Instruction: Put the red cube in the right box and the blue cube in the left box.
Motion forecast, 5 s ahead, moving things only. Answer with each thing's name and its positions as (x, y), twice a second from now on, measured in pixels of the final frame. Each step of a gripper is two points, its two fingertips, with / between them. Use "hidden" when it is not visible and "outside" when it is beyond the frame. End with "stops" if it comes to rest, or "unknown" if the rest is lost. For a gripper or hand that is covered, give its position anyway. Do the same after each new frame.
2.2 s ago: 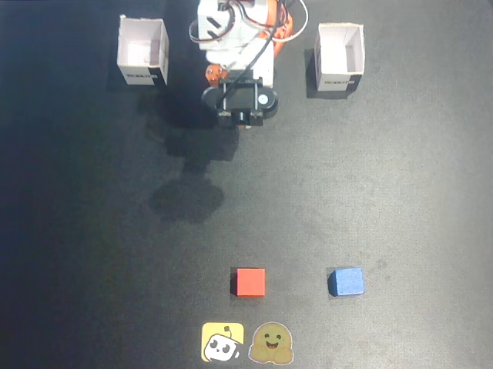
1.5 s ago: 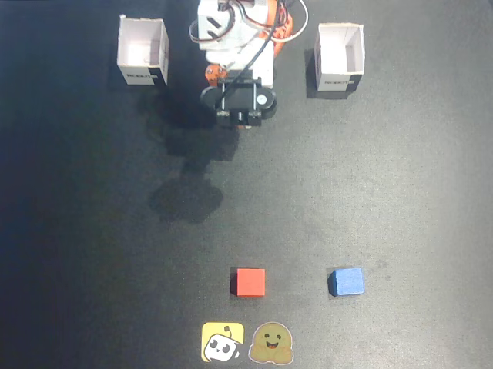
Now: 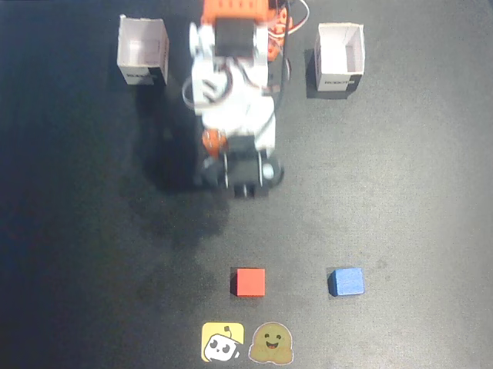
red cube: (250, 282) (250, 282) (250, 282) (250, 282) (250, 282) (250, 282) (251, 282) (249, 278) (222, 253) (187, 200) (151, 146)
gripper: (244, 186)/(242, 186) (253, 226)/(232, 226) (260, 258)/(233, 258) (269, 269)/(235, 269) (270, 277)/(235, 276) (270, 282)/(236, 281) (270, 286)/(238, 285) (265, 285)/(243, 285) (233, 258)/(211, 257) (197, 208)/(174, 204) (164, 158)/(142, 151)

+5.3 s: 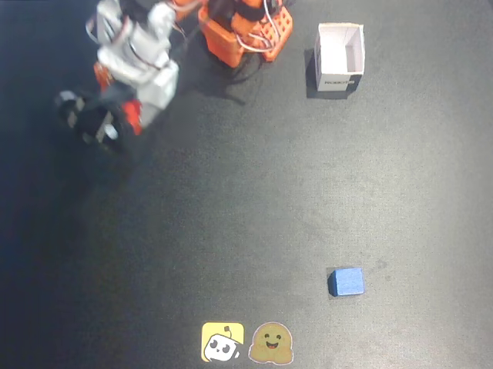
red cube: (130, 115) (127, 71) (123, 45) (128, 34) (129, 29) (141, 56) hidden hidden hidden hidden (142, 59)
gripper: (140, 125)/(120, 114) (134, 77)/(117, 62) (126, 52)/(115, 34) (131, 46)/(125, 26) (132, 42)/(126, 22) (132, 42)/(123, 16) (127, 49)/(127, 49) (169, 93)/(169, 93) (223, 124)/(223, 124) (258, 127)/(258, 127) (260, 145)/(260, 145)

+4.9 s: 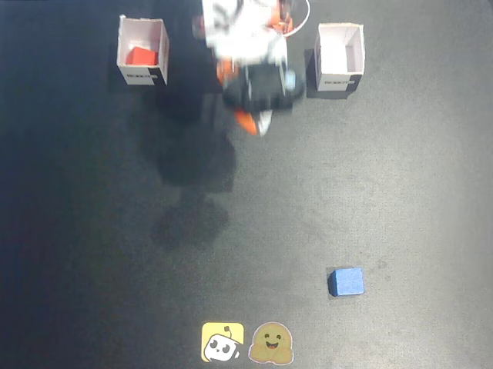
blue cube: (348, 281) (348, 281) (348, 281) (348, 281) (348, 281) (348, 281) (348, 281) (348, 281) (348, 279) (344, 262) (338, 237)
gripper: (257, 136)/(257, 136) (298, 181)/(298, 181) (334, 206)/(324, 209) (349, 227)/(326, 232) (361, 247)/(331, 252) (366, 268)/(335, 271) (368, 281)/(335, 283) (366, 284)/(331, 286) (362, 283)/(339, 284) (361, 273)/(338, 274) (353, 240)/(329, 242)

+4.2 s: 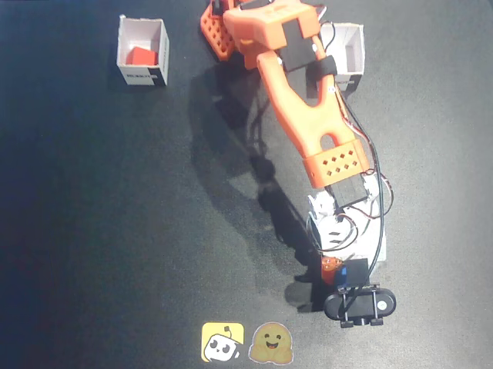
blue cube: (347, 278) (342, 252) (342, 217) (350, 170) (355, 124) (354, 79) (348, 47) (345, 43) (350, 48) hidden hidden
gripper: (361, 281)/(338, 282) (358, 261)/(334, 262) (353, 218)/(329, 222) (364, 165)/(341, 173) (364, 115)/(342, 126) (358, 68)/(339, 82) (347, 35)/(330, 51) (345, 40)/(329, 56) (351, 44)/(335, 61) (352, 45)/(335, 63) (346, 68)/(345, 69)

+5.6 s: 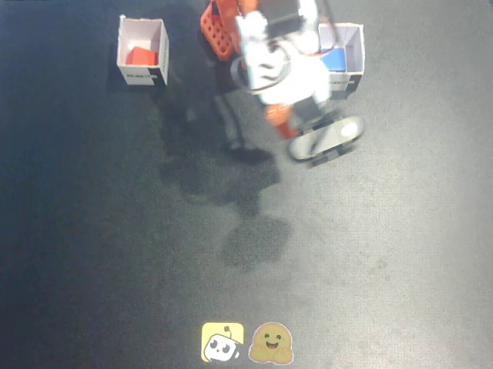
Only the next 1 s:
gripper: (300, 140)/(300, 140) (253, 145)/(253, 145) (254, 135)/(254, 135)

